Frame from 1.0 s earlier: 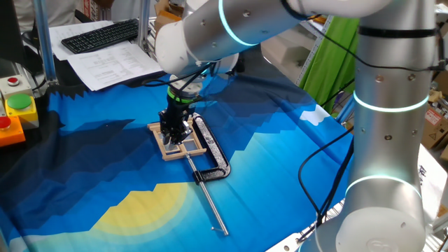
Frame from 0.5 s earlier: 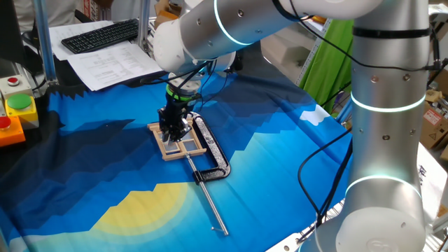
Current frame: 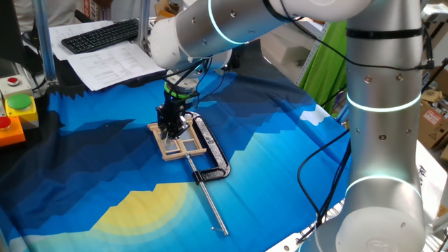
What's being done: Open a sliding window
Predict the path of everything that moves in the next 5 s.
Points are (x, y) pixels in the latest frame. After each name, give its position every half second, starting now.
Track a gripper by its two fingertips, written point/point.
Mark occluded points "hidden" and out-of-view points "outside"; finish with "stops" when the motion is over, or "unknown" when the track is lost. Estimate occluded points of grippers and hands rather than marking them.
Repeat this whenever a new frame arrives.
gripper: (164, 139)/(168, 142) (166, 140)/(166, 140) (166, 141)/(166, 141) (166, 140)/(166, 140) (165, 139)/(165, 139) (165, 137)/(165, 137) (164, 135)/(164, 135) (163, 133)/(164, 134) (160, 135)/(164, 138) (165, 142)/(166, 143) (168, 146)/(168, 146)

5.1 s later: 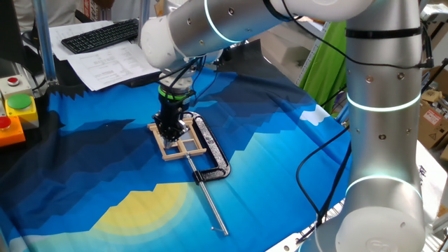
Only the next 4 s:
gripper: (169, 147)/(169, 147) (169, 147)/(169, 147) (170, 149)/(170, 149) (170, 148)/(170, 148) (169, 146)/(169, 146) (169, 145)/(169, 145) (169, 145)/(169, 145) (168, 142)/(168, 142) (171, 137)/(171, 137)

